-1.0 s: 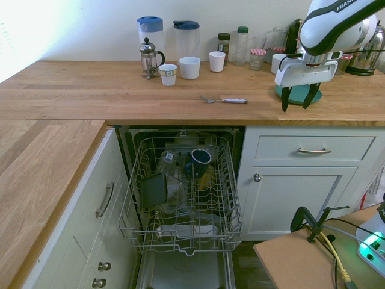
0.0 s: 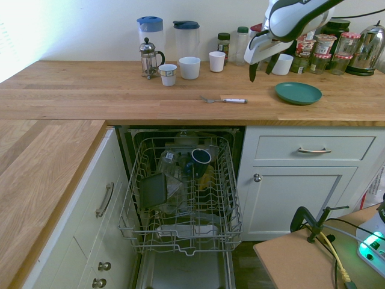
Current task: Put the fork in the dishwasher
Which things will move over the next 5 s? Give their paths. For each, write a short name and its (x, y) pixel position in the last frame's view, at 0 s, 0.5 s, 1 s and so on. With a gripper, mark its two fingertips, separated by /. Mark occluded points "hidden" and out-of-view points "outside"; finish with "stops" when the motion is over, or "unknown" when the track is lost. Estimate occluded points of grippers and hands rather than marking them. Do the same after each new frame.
fork with white handle: (224, 101) (224, 101) (224, 101) (224, 101) (224, 101) (224, 101) (224, 101) (224, 100) (223, 98) (218, 88) (216, 76)
robot gripper: (252, 82)/(268, 74) (233, 81)/(244, 73) (229, 89)/(235, 81) (226, 96)/(226, 88) (226, 102)/(225, 93) (224, 105)/(224, 95) (224, 106)/(224, 97) (224, 105)/(224, 98) (223, 100)/(224, 98) (217, 90)/(220, 88) (215, 79)/(218, 77)

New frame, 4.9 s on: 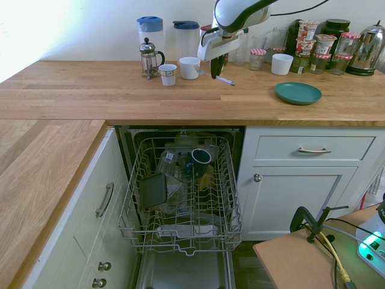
fork with white handle: (215, 76) (218, 77) (208, 92) (202, 129) (202, 157) (205, 164) (206, 183) (207, 198) (208, 205) (205, 212) (200, 215)
robot gripper: (214, 79)/(217, 76) (217, 80)/(221, 77) (207, 95)/(210, 93) (200, 130)/(204, 129) (200, 158)/(205, 157) (203, 165)/(208, 164) (204, 183)/(209, 182) (206, 198)/(210, 198) (206, 205)/(211, 205) (200, 207)/(211, 206) (190, 201)/(219, 200)

